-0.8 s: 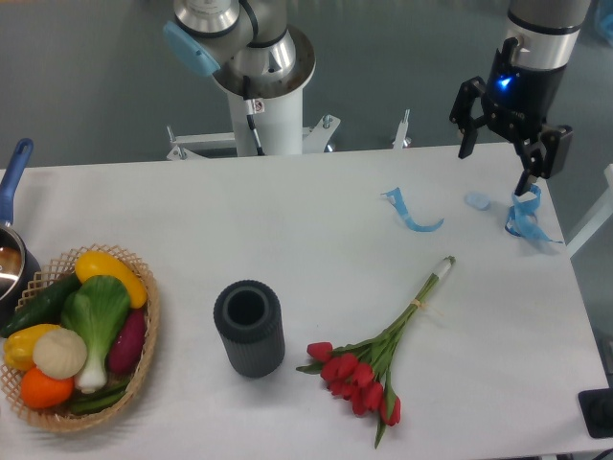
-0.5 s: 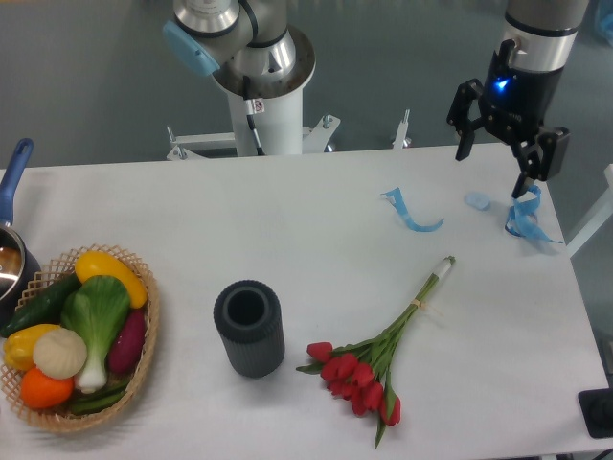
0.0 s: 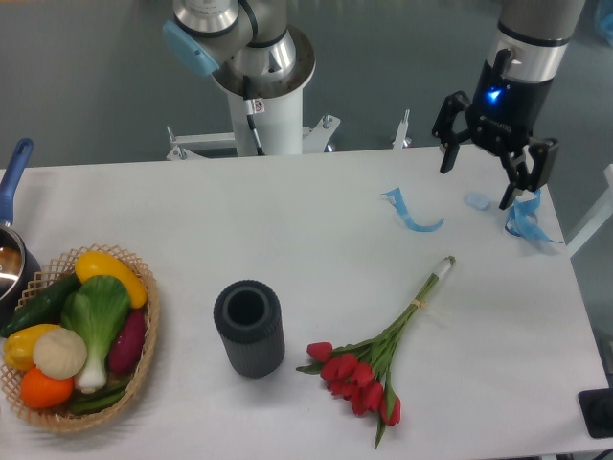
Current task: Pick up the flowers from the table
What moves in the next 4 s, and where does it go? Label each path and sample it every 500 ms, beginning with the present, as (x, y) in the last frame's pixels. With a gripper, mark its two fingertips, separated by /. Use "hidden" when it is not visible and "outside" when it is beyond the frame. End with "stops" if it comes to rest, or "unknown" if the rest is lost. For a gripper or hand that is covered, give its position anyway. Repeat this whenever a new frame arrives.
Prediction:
bouquet of red tulips: (375, 355) (375, 355) (375, 355) (375, 355) (375, 355) (375, 355) (376, 357) (386, 341) (396, 325)
gripper: (502, 205)/(448, 173) (487, 235)/(430, 206) (449, 293)/(400, 259) (437, 329)/(393, 296) (423, 333)/(383, 301) (413, 331)/(382, 307) (405, 327)/(398, 323) (424, 326)/(419, 323) (417, 300)/(411, 297)

